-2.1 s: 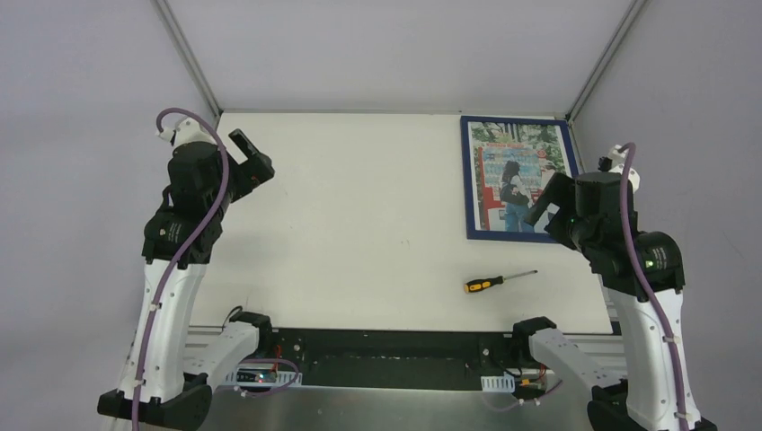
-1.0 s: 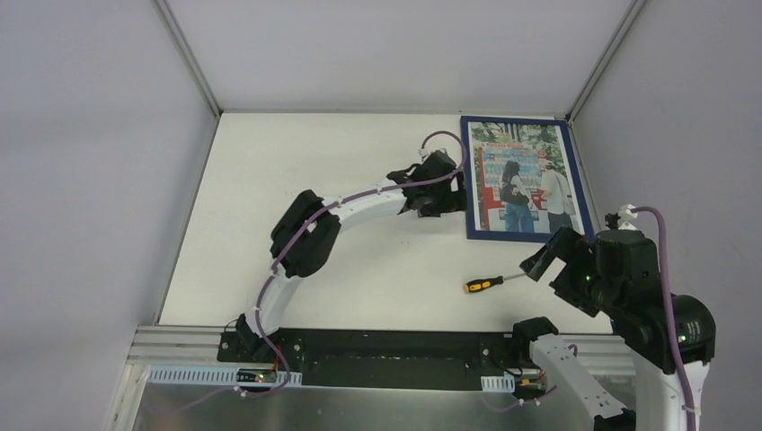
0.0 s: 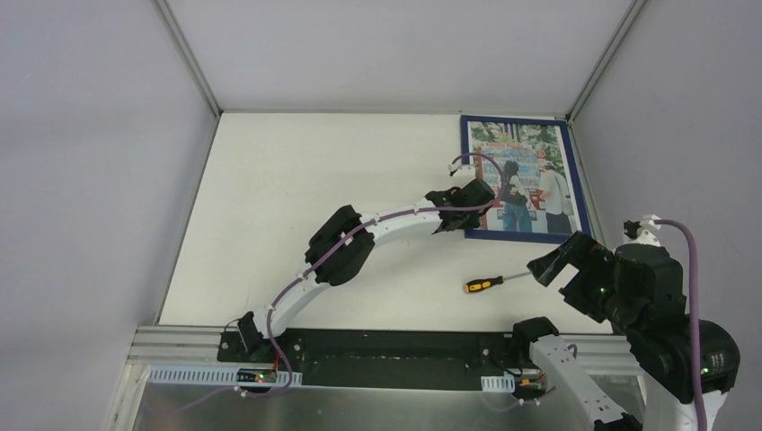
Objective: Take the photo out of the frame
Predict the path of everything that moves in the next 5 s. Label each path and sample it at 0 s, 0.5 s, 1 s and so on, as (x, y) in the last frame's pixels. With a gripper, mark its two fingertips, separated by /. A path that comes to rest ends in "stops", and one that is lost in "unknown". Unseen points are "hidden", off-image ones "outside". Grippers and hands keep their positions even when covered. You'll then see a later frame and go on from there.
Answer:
blue picture frame with photo: (520, 177) (490, 186) (460, 187) (431, 189) (411, 190) (409, 188) (408, 187) (406, 185) stops
robot's left gripper: (462, 218)/(470, 218) (420, 221)/(426, 221) (361, 231)/(366, 230) (336, 236)/(360, 235) (352, 205)/(383, 208) (358, 197)/(389, 204) (362, 190)/(393, 197) (387, 202)/(419, 225) (418, 221)/(435, 256) (426, 217)/(434, 248) (428, 227)/(428, 233)
robot's right gripper: (532, 262)/(566, 285) (521, 271)/(554, 296) (494, 280)/(527, 303) (470, 246)/(497, 265) (466, 235)/(484, 246) (469, 234)/(479, 240) (465, 233)/(473, 238) (459, 230)/(466, 234) (456, 234)/(462, 239) stops

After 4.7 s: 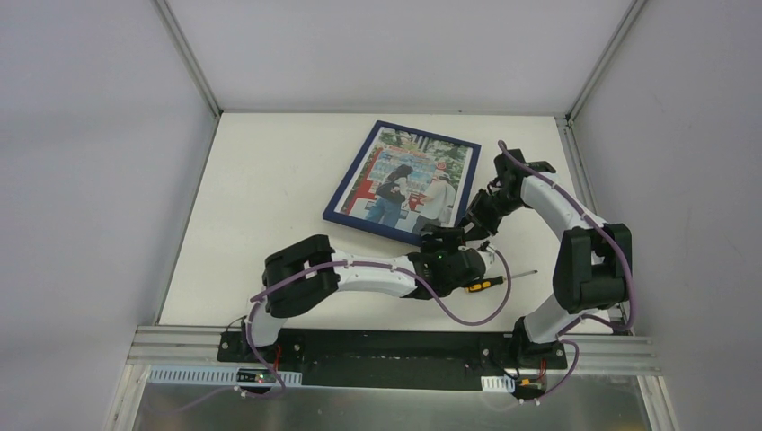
blue picture frame with photo: (408, 181) (408, 179) (396, 172) (372, 165) (344, 172) (322, 182) (317, 185) (316, 188) (320, 195) (328, 202) (348, 208)
robot's left gripper: (429, 222)/(432, 241) (427, 226)/(428, 233) (413, 213)/(418, 221) (366, 206)/(376, 210) (309, 215)/(317, 214) (287, 228)/(294, 226) (278, 236)/(285, 234) (278, 240)/(284, 237) (278, 242)/(287, 237) (270, 259)/(306, 244) (273, 269)/(308, 251)
robot's right gripper: (453, 234)/(459, 240) (451, 207)/(468, 224) (471, 174)/(500, 196) (473, 197)/(503, 219) (435, 224)/(462, 244) (377, 243)/(401, 256) (357, 238)/(372, 250) (351, 240)/(359, 246) (356, 241)/(359, 244) (384, 240)/(387, 242) (415, 232)/(418, 234)

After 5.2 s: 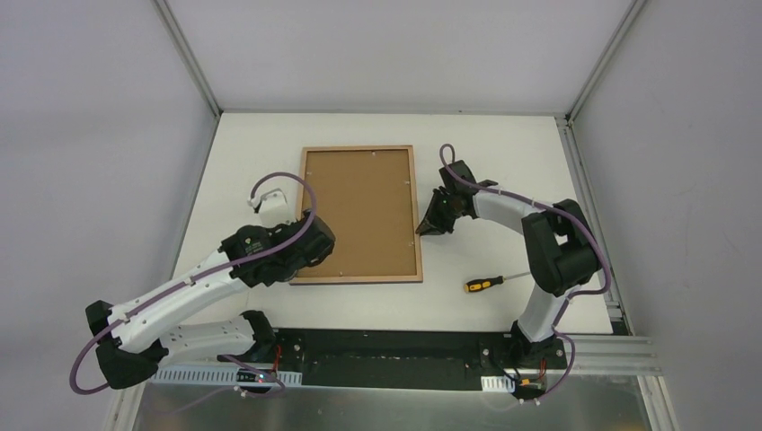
yellow and black screwdriver: (497, 281) (497, 281) (497, 281) (494, 278) (459, 261) (411, 268) (407, 265) (407, 251) (407, 235) (409, 222) (408, 225)
robot's left gripper: (279, 255)/(318, 240) (304, 219)/(346, 213) (341, 219)/(382, 220) (350, 215)/(390, 219) (361, 196)/(392, 183) (411, 235)/(433, 216) (417, 241)/(419, 240) (406, 219)/(407, 218) (396, 195)/(397, 193) (395, 189)/(396, 187) (392, 198)/(393, 197)
robot's right gripper: (419, 231)/(421, 232) (427, 218)/(456, 230) (495, 260)/(516, 292) (484, 279)/(490, 287) (450, 254)/(453, 256) (403, 269)/(407, 270) (407, 272)/(411, 273) (399, 254)/(426, 270) (403, 225)/(412, 252) (399, 215)/(402, 232) (404, 211)/(409, 236)

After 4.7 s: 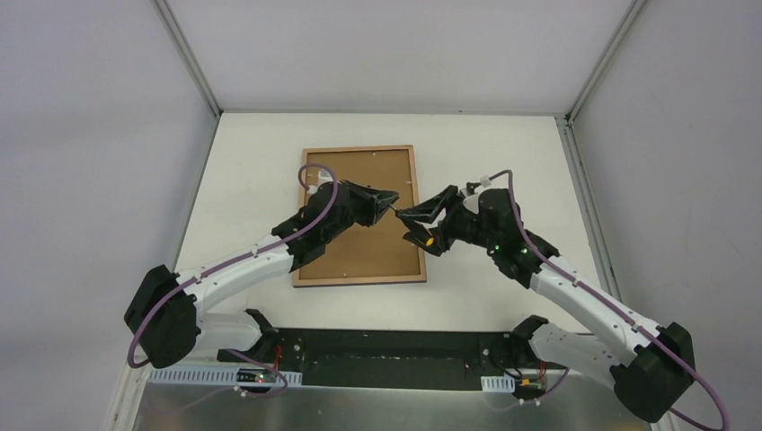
yellow and black screwdriver: (410, 223) (407, 227) (412, 222) (421, 245) (431, 269) (430, 269) (429, 268) (429, 267) (427, 265) (425, 254) (424, 230)
robot's left gripper: (395, 193)/(395, 191) (394, 198)/(394, 197) (383, 208)/(390, 189) (324, 234)/(347, 216) (297, 244)/(321, 237) (287, 257)/(310, 252) (295, 260)/(311, 255) (299, 262)/(312, 257) stops
robot's right gripper: (399, 213)/(404, 234) (397, 221)/(403, 242) (402, 225)/(406, 233) (426, 275)/(436, 277) (432, 287)/(442, 286) (425, 279)/(435, 278) (424, 279)/(435, 278) (430, 279)/(440, 279) (429, 278)/(439, 277) (424, 266)/(434, 265) (428, 236)/(438, 236)

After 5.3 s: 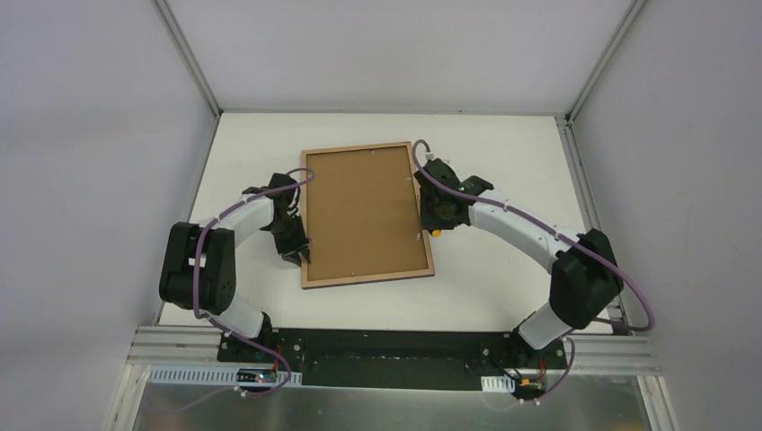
yellow and black screwdriver: (424, 212) (416, 202) (408, 194) (405, 185) (411, 188) (410, 192) (409, 190) (408, 189) (408, 189) (407, 188) (403, 179)
robot's left gripper: (302, 263)/(308, 260) (303, 263)/(309, 261) (303, 265)/(309, 263) (303, 266)/(309, 264) (304, 266)/(309, 264) (304, 266)/(309, 264) (292, 227)/(311, 216) (284, 203)/(300, 194) (290, 204)/(304, 198) stops
robot's right gripper: (425, 226)/(434, 226) (418, 217)/(427, 217) (416, 213)/(425, 212) (407, 197)/(416, 196) (413, 205)/(422, 205) (410, 206)/(419, 205) (410, 204)/(419, 203) (407, 204)/(416, 204) (409, 204)/(418, 204) (408, 202)/(416, 202) (398, 195)/(406, 195)

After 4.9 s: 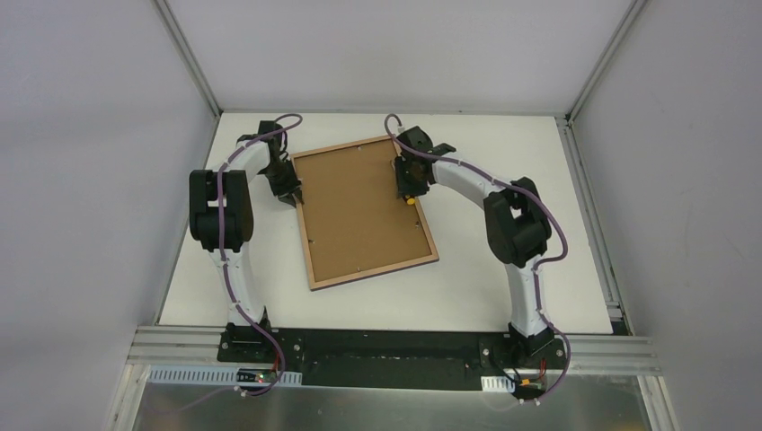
blue picture frame with photo: (363, 208) (363, 208) (363, 208) (363, 208) (363, 208) (377, 202) (395, 193) (405, 188) (405, 188) (405, 188) (407, 182)
yellow and black screwdriver: (401, 182) (410, 167) (439, 219) (440, 243) (442, 255) (459, 252) (480, 244) (490, 237) (486, 228) (482, 218) (485, 231)
robot's left gripper: (296, 204)/(300, 202) (296, 204)/(300, 202) (291, 216)/(308, 209) (312, 252)/(330, 246) (306, 264)/(326, 255) (308, 276)/(321, 269) (390, 270)/(405, 263) (364, 228)/(387, 213) (303, 161)/(327, 156) (310, 167)/(332, 167) (319, 185)/(323, 185)
robot's right gripper: (399, 196)/(408, 195) (405, 179)/(415, 180) (434, 229)/(444, 231) (435, 257)/(444, 258) (436, 268)/(445, 269) (439, 272)/(448, 273) (465, 254)/(474, 256) (482, 250)/(492, 254) (468, 237)/(478, 240) (472, 230)/(483, 233) (476, 242)/(486, 246)

